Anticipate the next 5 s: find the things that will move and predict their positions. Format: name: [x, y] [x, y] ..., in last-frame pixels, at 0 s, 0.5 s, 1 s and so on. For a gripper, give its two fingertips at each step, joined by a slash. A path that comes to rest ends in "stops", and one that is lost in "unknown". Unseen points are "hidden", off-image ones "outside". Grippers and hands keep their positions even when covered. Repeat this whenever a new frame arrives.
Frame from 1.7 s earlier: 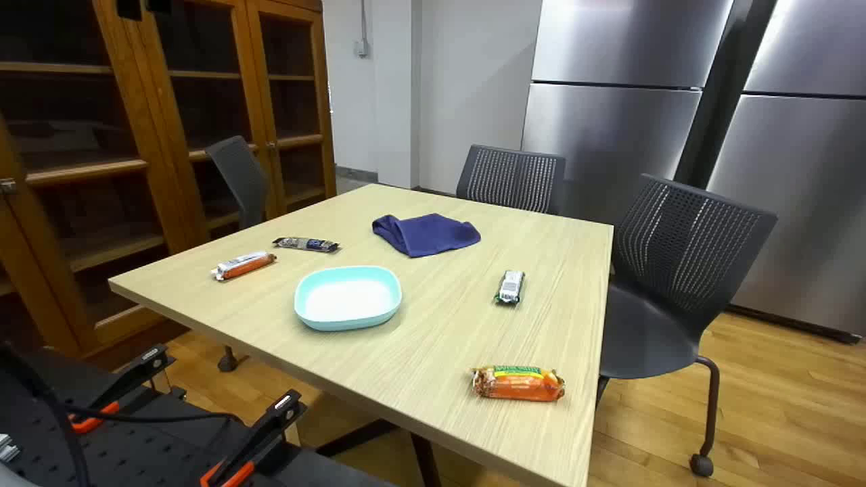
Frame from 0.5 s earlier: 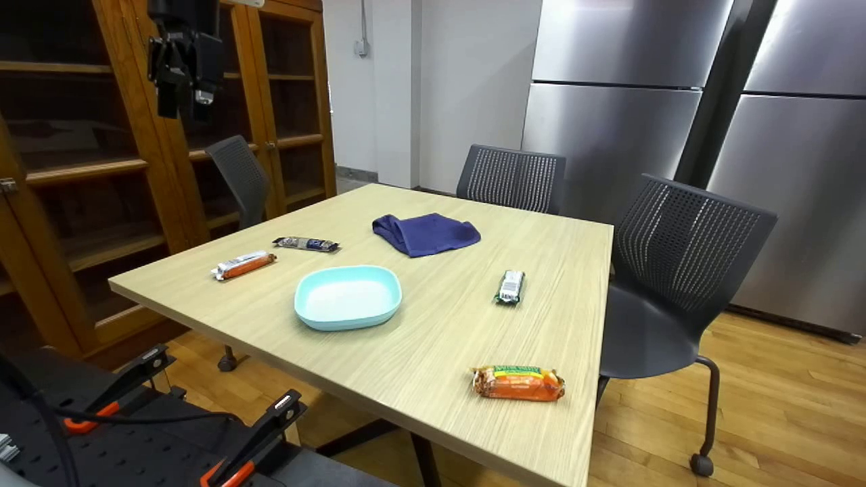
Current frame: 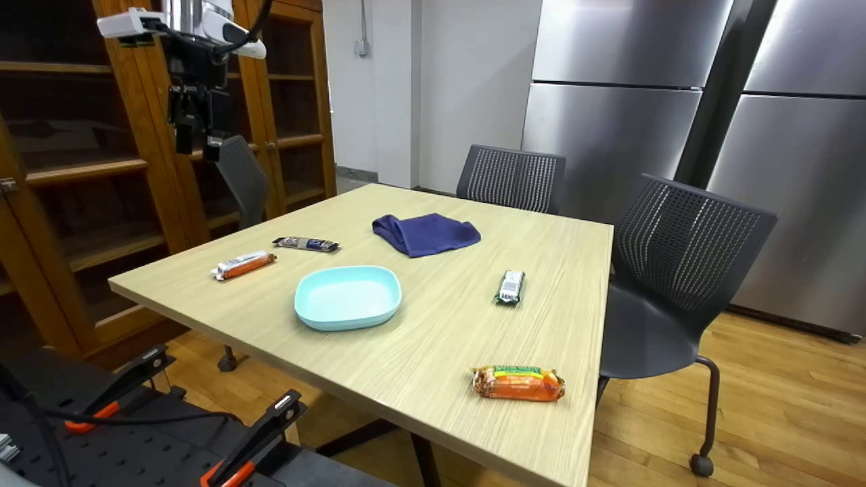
orange and white snack bar: [244, 265] [244, 265] [244, 265] [244, 265] [244, 265] [244, 265] [244, 265] [242, 262] [248, 255] [262, 245] [280, 245]
gripper: [214, 160]/[187, 153] [212, 170]/[186, 164] [217, 184]/[191, 177] [233, 228]/[209, 218] [244, 246]/[225, 234] [251, 262]/[232, 251] [253, 271]/[237, 262] [249, 268]/[240, 264] [243, 256]/[234, 252] [254, 244]/[240, 245] [295, 246]/[278, 250]

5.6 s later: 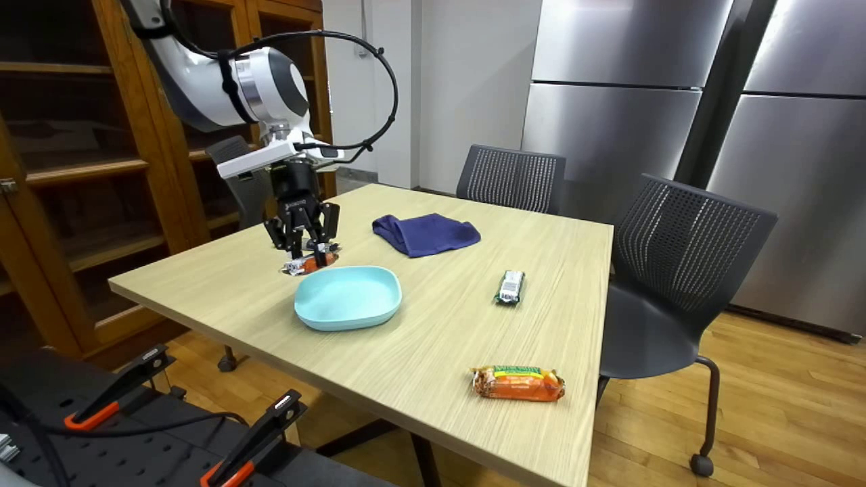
orange and white snack bar: [310, 262] [318, 274] [322, 280] [321, 280] [326, 298] stops
gripper: [321, 266]/[301, 270] [330, 278]/[309, 282] [335, 284]/[315, 288] [333, 283]/[313, 286] [339, 281]/[303, 288] [325, 254]/[283, 254] [305, 230]/[268, 225] [305, 230]/[268, 225] [305, 231]/[269, 225] [305, 228]/[280, 218] [308, 232]/[294, 221]

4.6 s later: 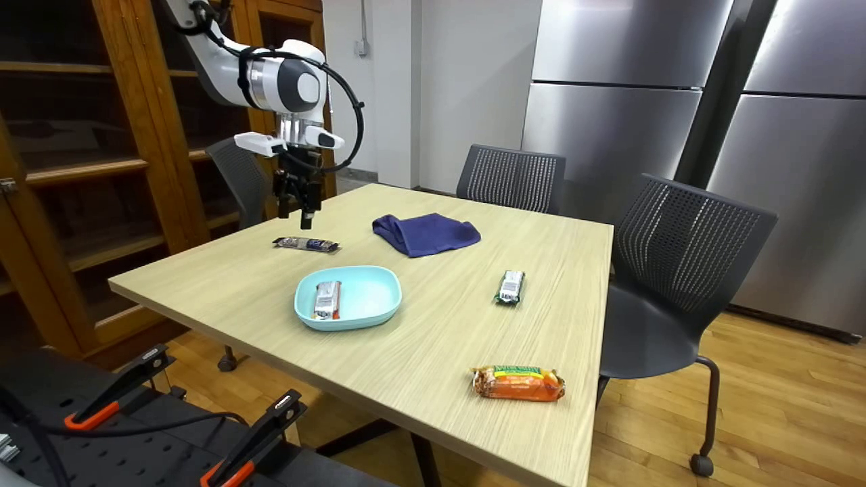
dark blue snack bar: [306, 245] [306, 245] [306, 245] [306, 245] [306, 245] [306, 245] [306, 245] [306, 244] [305, 241] [304, 235] [324, 231]
gripper: [307, 228]/[284, 219] [308, 233]/[296, 222] [275, 241]/[273, 230] [264, 243]/[264, 231] [268, 244]/[268, 233] [302, 241]/[303, 229] [312, 246]/[313, 234] [311, 248]/[313, 239] [310, 247]/[311, 243] [309, 241]/[310, 238] [329, 236]/[328, 234]

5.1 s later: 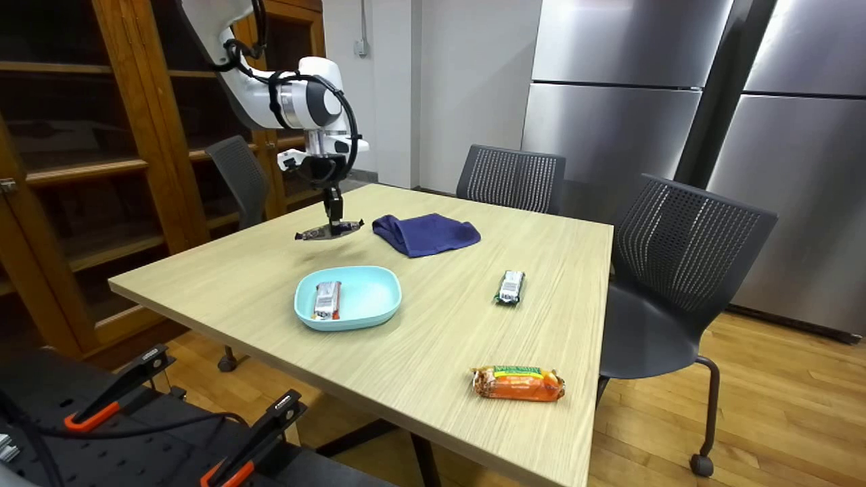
dark blue snack bar: [330, 230] [332, 238] [342, 246] [362, 256] [366, 269] [362, 279] [358, 288] [354, 297] stops
gripper: [337, 235]/[336, 233] [342, 241]/[339, 240] [350, 247]/[345, 247] [377, 255]/[370, 255] [379, 264]/[372, 265] [365, 283]/[357, 285] [359, 288]/[344, 292] [378, 270]/[337, 275] [420, 248]/[377, 247] [431, 243]/[388, 240] [431, 244]/[388, 241]

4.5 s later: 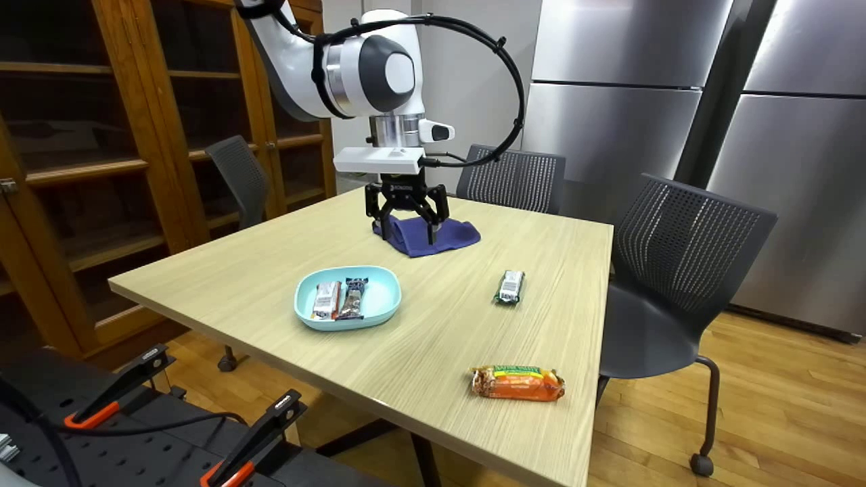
green and white snack bar: [510, 287] [510, 287] [510, 287] [510, 287] [510, 287] [510, 287] [510, 287] [510, 287] [506, 282] [495, 269] [483, 257]
gripper: [431, 243]/[388, 240] [431, 244]/[388, 241] [465, 239]/[425, 230] [500, 251]/[461, 242] [518, 266]/[479, 256] [531, 277]/[489, 269] [535, 289]/[493, 282] [536, 292]/[494, 284] [527, 293]/[502, 289] [518, 282]/[502, 279] [504, 259]/[488, 257]

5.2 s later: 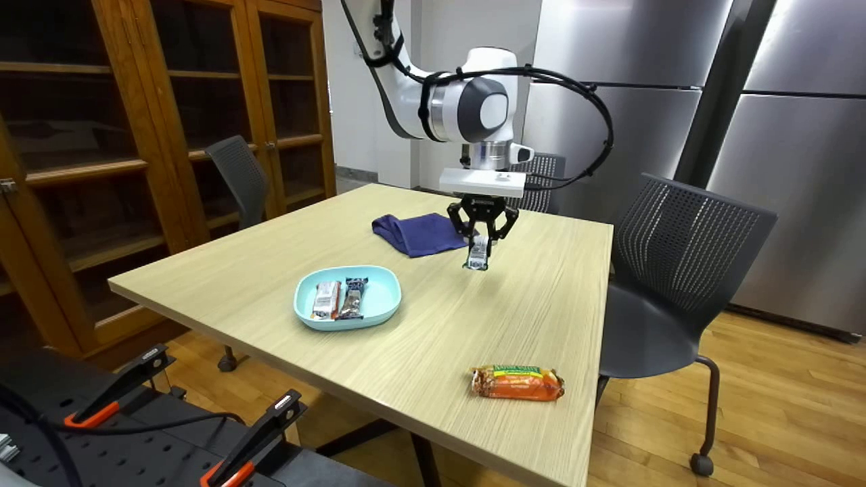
green and white snack bar: [479, 252] [440, 257] [400, 263] [389, 275] [381, 288] [377, 295] stops
gripper: [488, 257]/[473, 256] [448, 261]/[432, 261] [409, 267]/[392, 268] [384, 278]/[366, 278] [381, 283]/[364, 283] [402, 263]/[360, 263] [427, 254]/[380, 248] [456, 266]/[415, 252] [463, 271]/[423, 255] [466, 288]/[427, 268] [486, 316]/[446, 291]

